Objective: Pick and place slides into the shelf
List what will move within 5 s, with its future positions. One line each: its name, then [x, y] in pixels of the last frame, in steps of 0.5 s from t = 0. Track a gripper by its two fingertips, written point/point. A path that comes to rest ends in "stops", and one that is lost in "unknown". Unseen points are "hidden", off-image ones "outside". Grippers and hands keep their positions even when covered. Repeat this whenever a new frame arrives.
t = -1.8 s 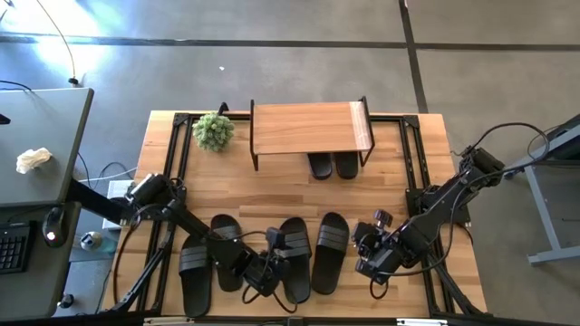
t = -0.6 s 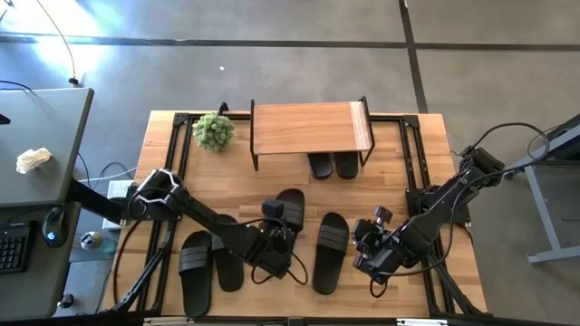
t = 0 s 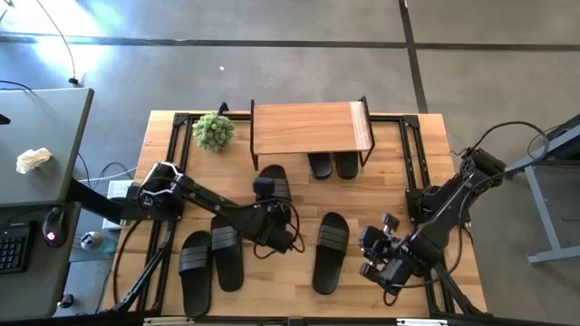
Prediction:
black slide sandal: [277, 203] [280, 204] [280, 192] [279, 180] [276, 173] [273, 172] stops
robot's left gripper: [272, 194]/[272, 194] [276, 194]/[276, 194] [279, 169]/[279, 169] [276, 166]/[276, 166] [269, 164]/[269, 167] [266, 162]/[265, 169] [267, 170]/[266, 180] [268, 198]/[267, 207] [273, 243]/[272, 245] [273, 233]/[273, 234] [263, 249]/[263, 249]
robot's right gripper: [359, 246]/[361, 242] [363, 248]/[364, 246] [363, 247]/[363, 246] [364, 245]/[364, 244] [363, 243]/[364, 242] [361, 241]/[363, 237] [361, 240]/[363, 236] [361, 244]/[363, 240] [360, 250]/[362, 246] [350, 264]/[352, 261] [344, 261]/[349, 253]

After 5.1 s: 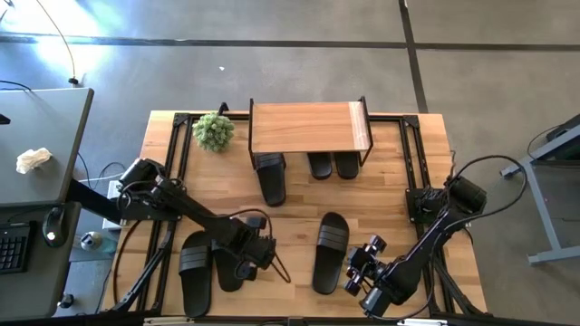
black slide sandal: [330, 253] [330, 253] [331, 246] [320, 227] [309, 208] [307, 195] [305, 184] stops
robot's right gripper: [343, 261]/[349, 251] [341, 251]/[351, 242] [340, 233]/[341, 232] [332, 211]/[332, 211] [317, 196]/[317, 196] [316, 179]/[316, 179] [316, 170]/[316, 170] [313, 169]/[313, 169] [308, 174]/[316, 171] [321, 174]/[329, 169] [344, 188]/[344, 188]

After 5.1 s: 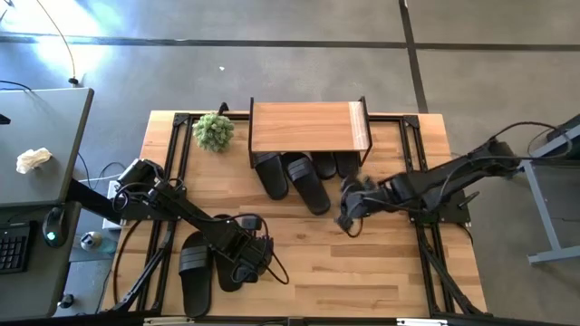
black slide sandal: [304, 182] [304, 182] [304, 183] [304, 183] [303, 183] [303, 182] [301, 179] [298, 172] [294, 163] [292, 157] [291, 155]
robot's left gripper: [261, 253]/[261, 253] [261, 255]/[261, 255] [263, 256]/[263, 256] [265, 257]/[264, 257] [278, 265]/[278, 265] [311, 242]/[311, 243] [316, 224]/[316, 224] [309, 210]/[309, 210] [305, 196]/[305, 196] [307, 189]/[307, 189] [307, 182]/[307, 182]
robot's right gripper: [337, 201]/[337, 201] [339, 208]/[339, 208] [328, 208]/[328, 208] [322, 208]/[322, 208] [318, 198]/[318, 198] [332, 209]/[332, 209] [320, 214]/[320, 214] [311, 211]/[311, 211] [323, 218]/[323, 218] [334, 224]/[334, 224] [335, 225]/[335, 225]

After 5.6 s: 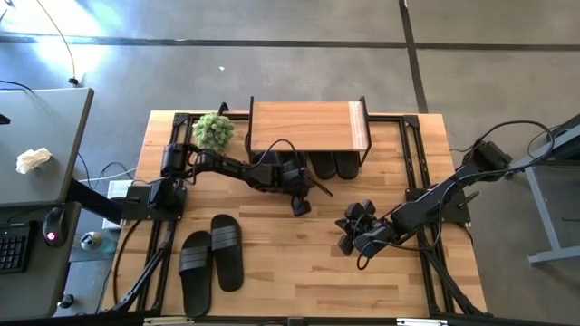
robot's left gripper: [309, 190]/[310, 191] [307, 192]/[308, 197] [276, 202]/[276, 208] [279, 207]/[281, 213] [281, 198]/[283, 206] [279, 195]/[282, 210] [278, 195]/[281, 208] [280, 193]/[283, 204] [278, 195]/[280, 201] [274, 196]/[275, 199] [274, 190]/[277, 200]
robot's right gripper: [335, 224]/[335, 224] [335, 223]/[335, 223] [335, 227]/[335, 227] [335, 228]/[335, 228] [336, 230]/[336, 230] [339, 233]/[339, 233] stops

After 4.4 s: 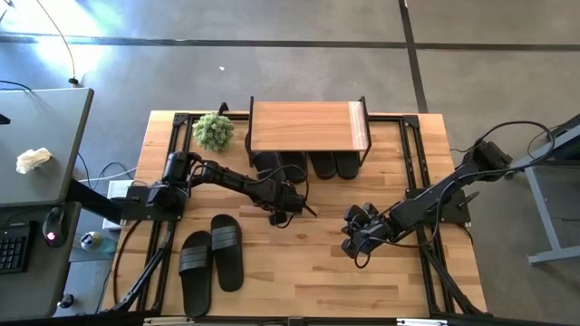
robot's left gripper: [274, 196]/[274, 197] [274, 191]/[277, 200] [277, 194]/[280, 203] [277, 183]/[280, 194] [275, 180]/[278, 192] [272, 173]/[276, 185] [274, 178]/[275, 181] [271, 177]/[271, 180] [271, 180]/[271, 182] [268, 177]/[268, 179] [266, 178]/[266, 181]
robot's right gripper: [341, 232]/[341, 232] [342, 234]/[342, 234] [343, 232]/[343, 232] [343, 231]/[343, 231] [344, 230]/[344, 230] [344, 229]/[344, 229] [343, 224]/[343, 224] [342, 219]/[342, 219] stops

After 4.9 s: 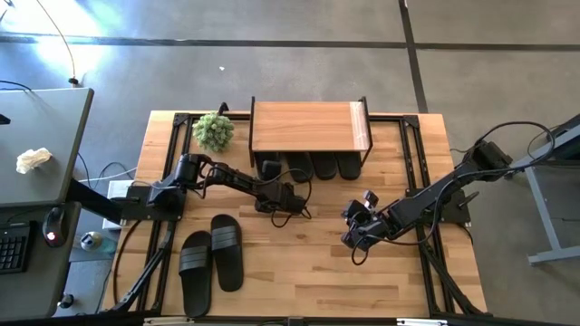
robot's left gripper: [267, 178]/[266, 180] [265, 177]/[264, 185] [260, 174]/[259, 187] [266, 179]/[267, 194] [284, 216]/[284, 228] [283, 226]/[284, 229] [276, 232]/[276, 233] [270, 230]/[270, 231] [271, 237]/[271, 238] [271, 236]/[271, 237] [270, 219]/[270, 220]
robot's right gripper: [341, 216]/[341, 216] [340, 215]/[340, 215] [339, 214]/[339, 214] [339, 214]/[339, 214] [331, 230]/[331, 230] [324, 206]/[324, 206] [304, 191]/[304, 191] [297, 185]/[297, 185] [295, 180]/[295, 180] [293, 178]/[293, 178] [288, 184]/[288, 184]

